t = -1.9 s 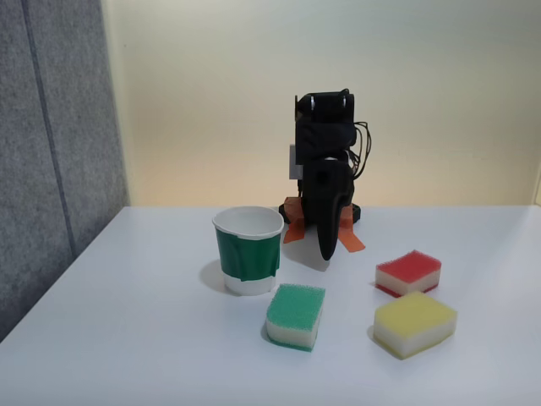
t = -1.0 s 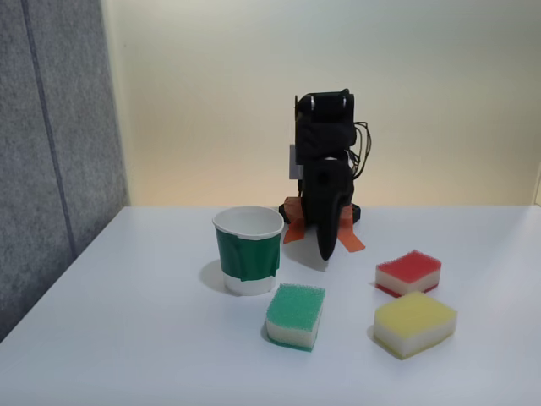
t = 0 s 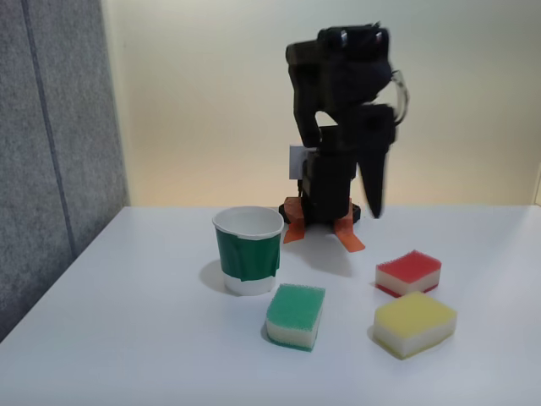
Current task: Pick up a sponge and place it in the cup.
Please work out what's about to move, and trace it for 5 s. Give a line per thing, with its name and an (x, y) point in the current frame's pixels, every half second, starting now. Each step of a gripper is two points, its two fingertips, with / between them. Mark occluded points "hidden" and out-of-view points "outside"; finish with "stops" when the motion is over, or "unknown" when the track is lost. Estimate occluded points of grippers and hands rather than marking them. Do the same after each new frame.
red and white sponge: (408, 274) (408, 274) (408, 274) (408, 274) (414, 276) (420, 263) (420, 217) (348, 178) (280, 162) (248, 171) (246, 186)
black robot gripper: (376, 217)/(374, 213) (410, 230)/(385, 219) (444, 242)/(395, 225) (440, 269)/(390, 246) (430, 286)/(398, 263) (431, 272)/(410, 255) (427, 226)/(412, 215) (349, 186)/(346, 177) (279, 172)/(284, 164) (247, 183)/(254, 173) (246, 188)/(253, 172)

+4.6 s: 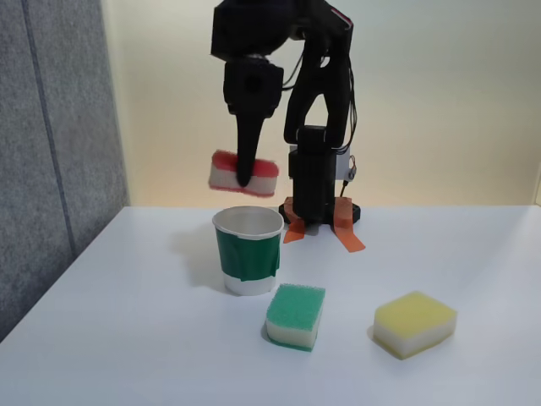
red and white sponge: (243, 173) (246, 190) (249, 206) stops
black robot gripper: (243, 186)/(249, 175) (247, 188)/(254, 172) (252, 190)/(259, 168) (277, 199)/(282, 181) (308, 210)/(310, 199) (332, 222)/(331, 216) (332, 241)/(331, 235) (332, 260)/(331, 255) stops

